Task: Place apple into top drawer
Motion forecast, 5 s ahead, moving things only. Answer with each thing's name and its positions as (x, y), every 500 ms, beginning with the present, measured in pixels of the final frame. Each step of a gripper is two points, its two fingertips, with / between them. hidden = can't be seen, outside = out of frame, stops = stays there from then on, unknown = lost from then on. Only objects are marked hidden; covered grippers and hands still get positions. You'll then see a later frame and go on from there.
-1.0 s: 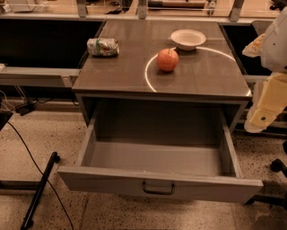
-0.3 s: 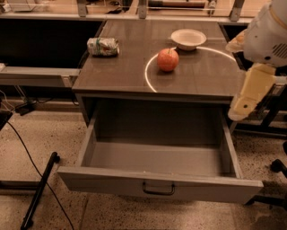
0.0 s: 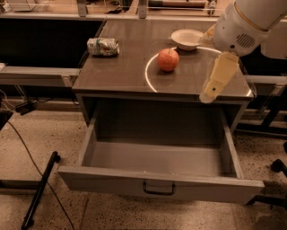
red apple: (168, 60) (168, 60) (168, 60) (168, 60) (166, 61) (164, 63) (162, 65) (163, 65) (168, 65) (177, 69) (174, 95)
robot gripper with yellow fingers: (205, 99)/(200, 41) (173, 83)/(171, 38) (155, 75)/(160, 39) (160, 68)/(167, 32) (161, 67)/(168, 37) (160, 70)/(165, 46) (160, 72)/(162, 56) (161, 73)/(163, 56) (169, 75)/(170, 53) (179, 83)/(175, 53) (175, 108)/(172, 81)

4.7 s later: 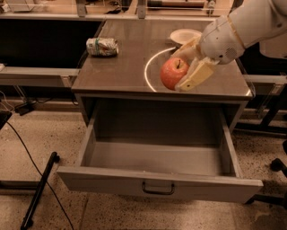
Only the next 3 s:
red apple: (175, 74) (174, 105) (172, 124) (167, 136) (155, 146) (156, 144) (156, 141)
robot gripper with yellow fingers: (178, 88)/(173, 58) (174, 118)/(172, 92) (171, 136)/(171, 113) (165, 147)/(166, 126) (153, 157)/(156, 136) (153, 154)/(157, 134) (152, 152)/(157, 132)

